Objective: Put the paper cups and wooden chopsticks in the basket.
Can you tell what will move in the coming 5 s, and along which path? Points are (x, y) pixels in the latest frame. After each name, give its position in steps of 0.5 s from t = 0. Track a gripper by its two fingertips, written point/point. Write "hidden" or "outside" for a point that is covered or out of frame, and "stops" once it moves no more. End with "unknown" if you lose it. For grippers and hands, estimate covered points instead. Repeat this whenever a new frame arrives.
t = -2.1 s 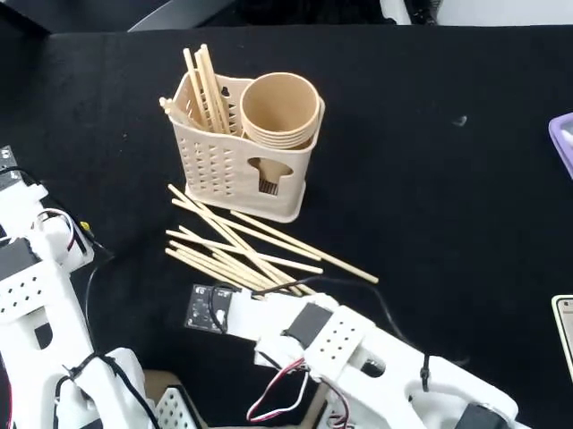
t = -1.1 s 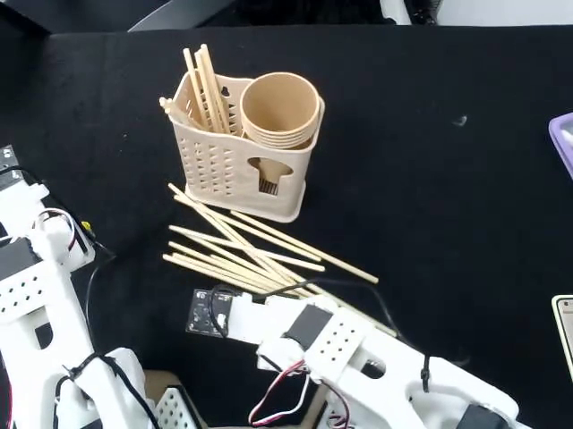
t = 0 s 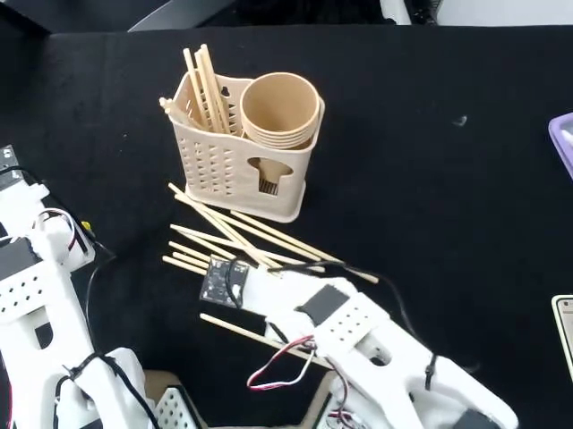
wooden chopstick: (245, 273) (241, 281) (240, 304) (242, 310) (242, 310) (241, 301) stops
wooden chopstick: (248, 282) (235, 289) (223, 300) (220, 314) stops
wooden chopstick: (240, 284) (241, 296) (241, 311) (241, 328) stops
wooden chopstick: (252, 267) (242, 279) (242, 295) (242, 296) (242, 296) (240, 294) (227, 298) (217, 217) (206, 130) (200, 62) (182, 28)
wooden chopstick: (286, 289) hidden (278, 303) (278, 303) hidden hidden hidden (264, 216) (246, 164) (221, 92) (192, 49)
left gripper: (56, 243)/(87, 227) (56, 243)/(87, 227) (56, 243)/(87, 227) (56, 243)/(87, 227) (56, 243)/(87, 227) (56, 243)/(87, 227) (56, 243)/(87, 227) (71, 243)/(104, 230) (95, 248)/(130, 241) (112, 253)/(147, 248) (115, 254)/(149, 249)
right gripper: (276, 320)/(292, 286) (270, 315)/(283, 288) (277, 324)/(286, 300) (279, 329)/(289, 304) (267, 322)/(281, 293) (257, 311)/(269, 291) (261, 310)/(266, 300) (263, 249)/(270, 241) (249, 177)/(259, 170) (211, 91)/(226, 84) (172, 34)/(188, 27)

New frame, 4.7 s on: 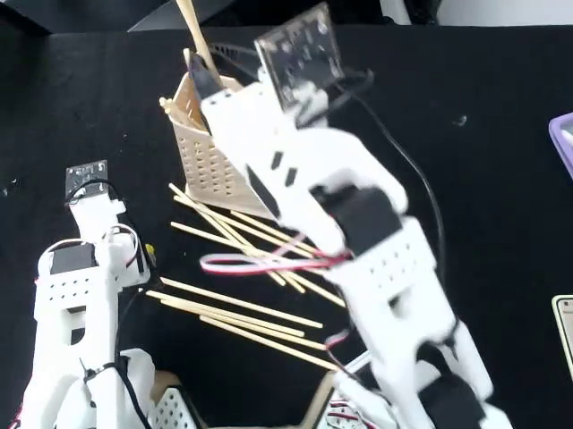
wooden chopstick: (247, 229) (247, 229) (247, 229) (247, 229) (247, 229) (247, 229) (247, 229) (247, 229) (242, 234) (225, 250) (234, 251)
wooden chopstick: (304, 247) (304, 247) (304, 247) (304, 247) (304, 247) (304, 247) (304, 247) (303, 247) (296, 253) (290, 275) (283, 292)
wooden chopstick: (247, 248) (247, 248) (247, 248) (247, 248) (247, 248) (247, 248) (247, 248) (248, 247) (249, 244) (239, 268) (243, 277)
wooden chopstick: (324, 296) (324, 296) (324, 296) (324, 296) (324, 296) (324, 296) (324, 296) (322, 297) (312, 303) (311, 308) (311, 308)
wooden chopstick: (199, 40) (170, 20) (171, 37) (175, 55) (186, 85) (204, 121) stops
wooden chopstick: (211, 67) (179, 38) (178, 50) (181, 63) (194, 84) (218, 113) stops
right gripper: (192, 55)/(209, 48) (158, 20)/(174, 13) (162, 40)/(178, 34) (171, 64)/(186, 58) (179, 76)/(201, 67) (206, 116)/(238, 101) (258, 211)/(285, 192) (298, 288)/(321, 264) (294, 288)/(312, 264) (296, 293)/(309, 276) (306, 302)/(326, 281)

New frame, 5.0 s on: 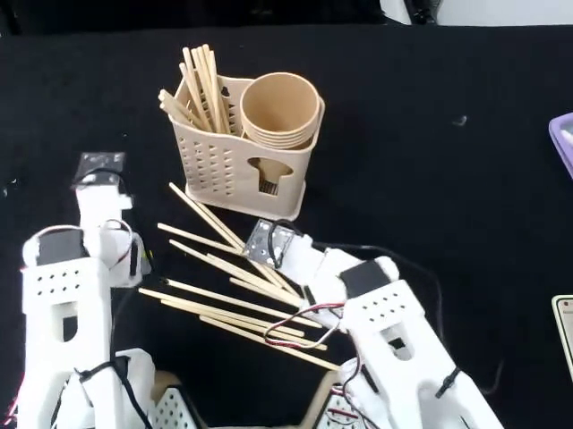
wooden chopstick: (283, 292) (283, 292) (283, 292) (283, 292) (283, 292) (283, 292) (283, 291) (288, 273) (288, 276) stops
wooden chopstick: (311, 308) (311, 308) (311, 308) (311, 308) (311, 308) (311, 308) (311, 308) (315, 292) stops
wooden chopstick: (241, 302) (241, 302) (241, 302) (241, 302) (241, 302) (240, 308) (239, 317) stops
wooden chopstick: (281, 346) (281, 346) (281, 346) (281, 346) (281, 346) (281, 345) (281, 344) (254, 307) (241, 311) (231, 314) (231, 314)
left gripper: (113, 254)/(148, 255) (162, 282)/(188, 297) (211, 311)/(229, 340) (211, 313)/(231, 341) (211, 314)/(232, 343) (212, 317)/(229, 346) (213, 320)/(224, 350) (218, 315)/(222, 325) (191, 313)/(193, 335) (181, 310)/(186, 342) (204, 308)/(219, 339)
right gripper: (306, 302)/(326, 281) (360, 299)/(386, 289) (414, 295)/(446, 297) (407, 294)/(439, 296) (400, 293)/(432, 295) stops

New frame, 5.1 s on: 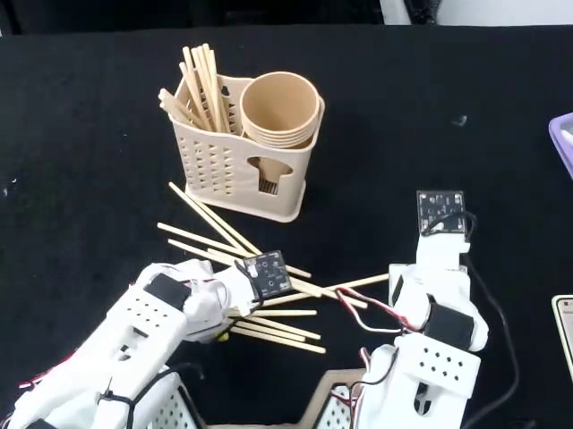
wooden chopstick: (234, 251) (235, 242) (237, 226) stops
wooden chopstick: (287, 278) (289, 263) (291, 256) (291, 256) (291, 256) (291, 254) stops
wooden chopstick: (244, 268) (244, 265) (242, 273) (242, 273) (242, 273) (242, 270) (243, 262) (243, 259) (243, 258) (243, 256) (243, 253)
wooden chopstick: (239, 317) (240, 304) (240, 307) stops
wooden chopstick: (222, 319) (221, 303) (220, 307) stops
wooden chopstick: (242, 332) (233, 297) (224, 312) (224, 313) (224, 314) (223, 312) (221, 305) (219, 305) (216, 310) (213, 315) (215, 354)
wooden chopstick: (231, 314) (234, 297) (229, 302) (228, 303) (226, 303) (225, 304) (222, 306) (219, 302) (216, 296) (212, 289) (209, 301)
left gripper: (208, 307)/(224, 338) (215, 302)/(221, 313) (199, 308)/(205, 331) (199, 309)/(209, 334) (200, 310)/(213, 338) (200, 308)/(213, 337) (198, 304)/(208, 327) (196, 299)/(207, 320) (193, 293)/(209, 314) (191, 288)/(210, 308) (204, 288)/(220, 311)

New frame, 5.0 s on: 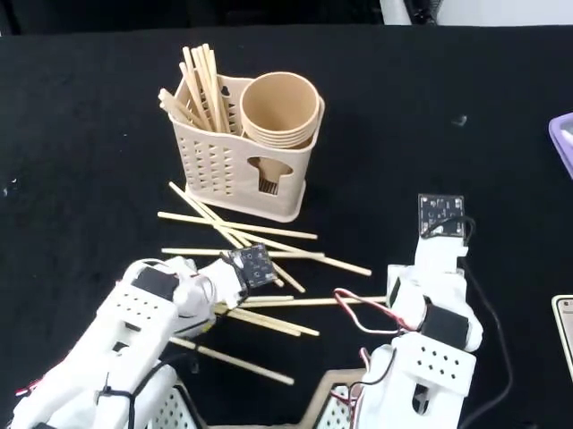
wooden chopstick: (215, 354) (217, 346) (216, 351) (216, 353) (216, 345) (215, 335) (215, 326) (221, 315) (219, 201) (210, 87) (198, 44)
wooden chopstick: (209, 301) (212, 297) (211, 317) (210, 325) (211, 324) (213, 322) (214, 320) (219, 313) (217, 200) (208, 86) (196, 44)
left gripper: (204, 288)/(220, 311) (204, 290)/(216, 309) (197, 313)/(203, 328) (189, 317)/(196, 344) (191, 317)/(197, 341) (194, 317)/(198, 334) (198, 317)/(200, 328) (200, 310)/(202, 318) (195, 218)/(201, 223) (193, 107)/(206, 108) (194, 44)/(209, 42)

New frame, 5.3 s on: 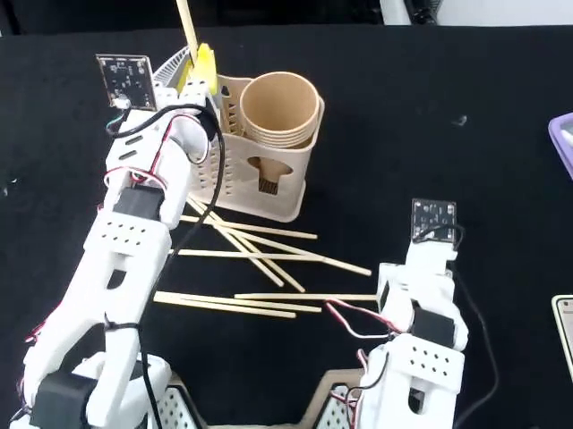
wooden chopstick: (318, 297) (318, 297) (318, 297) (318, 297) (318, 297) (318, 297) (313, 320) (327, 289) (340, 282) (309, 230) (291, 198)
wooden chopstick: (236, 301) (236, 301) (236, 301) (236, 301) (236, 301) (236, 300) (232, 299) (235, 286) (235, 298) stops
wooden chopstick: (210, 306) (210, 306) (210, 306) (210, 306) (210, 306) (208, 304) (213, 281) (235, 247) (261, 240) (235, 146) (219, 89)
wooden chopstick: (193, 49) (209, 80) (226, 112) stops
wooden chopstick: (192, 49) (216, 80) (240, 112) stops
left gripper: (189, 46)/(203, 44) (180, 46)/(202, 44) (170, 46)/(201, 44) (99, 162)/(134, 159) (97, 268)/(130, 266) (82, 284)/(115, 273) stops
right gripper: (385, 297)/(417, 300) (385, 297)/(417, 300) (385, 297)/(417, 300) (361, 295)/(390, 290) (294, 299)/(313, 275) (261, 317)/(278, 290) (260, 306)/(266, 296) (292, 279)/(298, 269) (326, 281)/(332, 271) (286, 211)/(298, 203) (262, 170)/(278, 163)

